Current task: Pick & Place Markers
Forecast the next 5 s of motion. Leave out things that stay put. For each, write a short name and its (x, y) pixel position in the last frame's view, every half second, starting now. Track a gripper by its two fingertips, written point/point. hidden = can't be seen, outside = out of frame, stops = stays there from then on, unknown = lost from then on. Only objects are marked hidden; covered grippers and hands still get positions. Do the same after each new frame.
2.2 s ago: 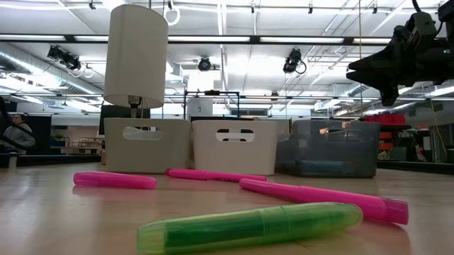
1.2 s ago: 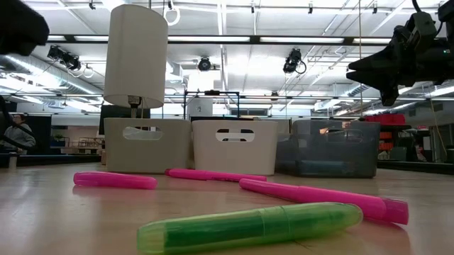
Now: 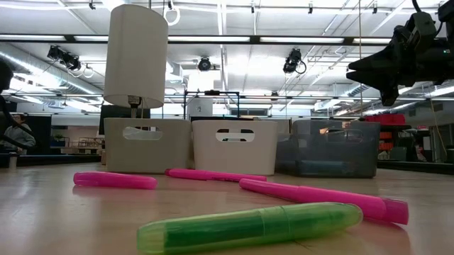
blue highlighter marker: hidden hidden hidden hidden hidden hidden (80, 48) (133, 62) (149, 78) (152, 84) hidden
robot's left gripper: outside outside outside outside outside outside (88, 55)/(94, 53) (140, 69)/(145, 67) (154, 82)/(158, 81) (155, 96)/(159, 95) (149, 118)/(153, 117)

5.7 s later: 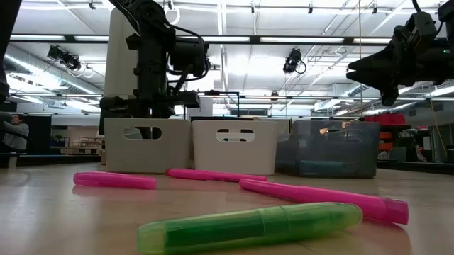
robot's left gripper: (152, 146)/(156, 145) (152, 153)/(156, 152) (142, 156)/(157, 155) (137, 156)/(162, 155) (145, 141)/(169, 137) (149, 115)/(169, 106) (131, 84)/(139, 65) (95, 79)/(89, 59) (73, 77)/(60, 61) (38, 60)/outside outside

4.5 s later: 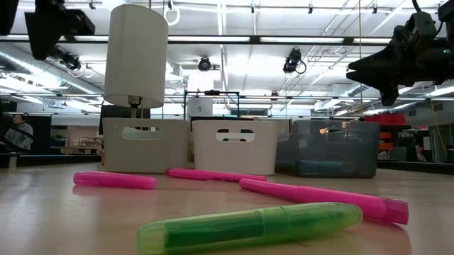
robot's left gripper: (38, 60)/outside outside outside outside outside outside outside outside outside outside outside

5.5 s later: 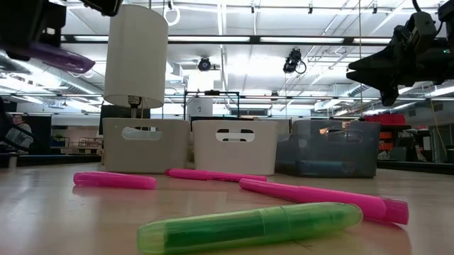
purple highlighter marker: (39, 52) (34, 42) (51, 46) (99, 62) (138, 80) (149, 95) (155, 104) hidden hidden hidden hidden
robot's left gripper: (17, 56)/(15, 48) (1, 44)/(4, 39) (33, 42)/(37, 38) (103, 77)/(108, 75) (146, 77)/(150, 76) (145, 83)/(149, 83) (146, 117)/(150, 116) (147, 137)/(151, 137) (156, 158)/(160, 158) (151, 159)/(160, 158) (145, 158)/(167, 158)

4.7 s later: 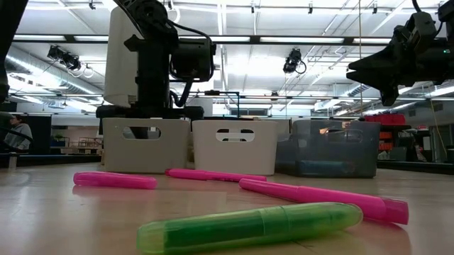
robot's left gripper: (149, 159)/(162, 158) (144, 158)/(170, 157) (157, 143)/(179, 140) (168, 125)/(176, 120) (163, 113)/(161, 109) (157, 86)/(146, 76) (147, 39)/(129, 20) (142, 27)/(122, 6) outside (154, 27)/outside (152, 69)/(122, 50)

